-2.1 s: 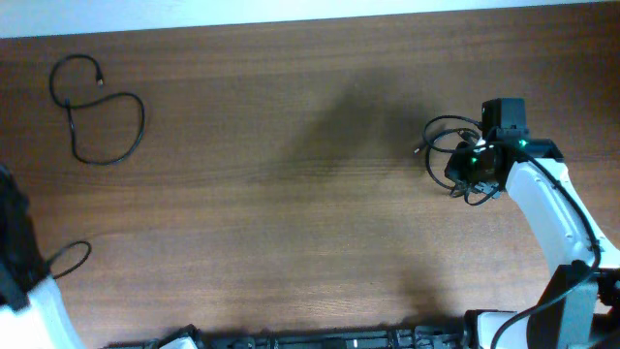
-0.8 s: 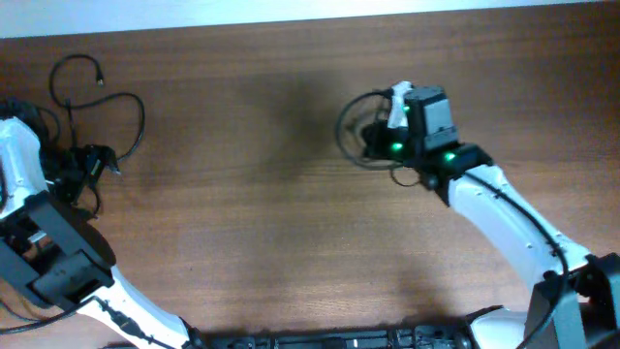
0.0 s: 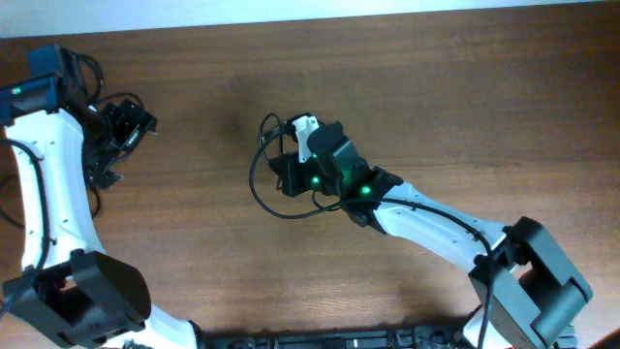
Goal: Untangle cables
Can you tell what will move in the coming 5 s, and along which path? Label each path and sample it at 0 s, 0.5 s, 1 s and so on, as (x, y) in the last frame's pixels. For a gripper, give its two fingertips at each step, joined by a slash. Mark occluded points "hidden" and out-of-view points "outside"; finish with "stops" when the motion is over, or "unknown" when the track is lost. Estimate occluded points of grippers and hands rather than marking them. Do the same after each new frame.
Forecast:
coiled black cable: (293, 148) (293, 148) (267, 121) (228, 81) (203, 88) (206, 92) stops
robot's left gripper: (124, 175)/(155, 132) (163, 143)/(200, 108) (247, 132)/(291, 126) (222, 86)/(222, 86) (190, 84)/(190, 84) (153, 70)/(203, 55) (76, 137)/(144, 113) (0, 306)/(86, 267) outside outside outside
robot's right gripper: (271, 163)/(271, 163) (276, 138)/(309, 131) (369, 141)/(407, 154) stops

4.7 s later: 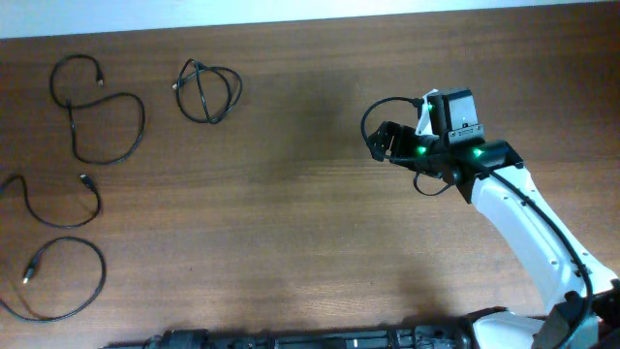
robot's left gripper: outside (66, 290)/(130, 263) (147, 208)/(196, 195) (177, 202)/(229, 207) stops
robot's right gripper: (369, 142)/(407, 155) (369, 142)/(407, 155) (369, 142)/(407, 155) (369, 142)/(407, 155) (369, 142)/(407, 155) (369, 142)/(407, 155) (373, 142)/(412, 154) (429, 171)/(477, 169) (452, 177)/(504, 178) (444, 192)/(492, 194) (446, 191)/(496, 190)

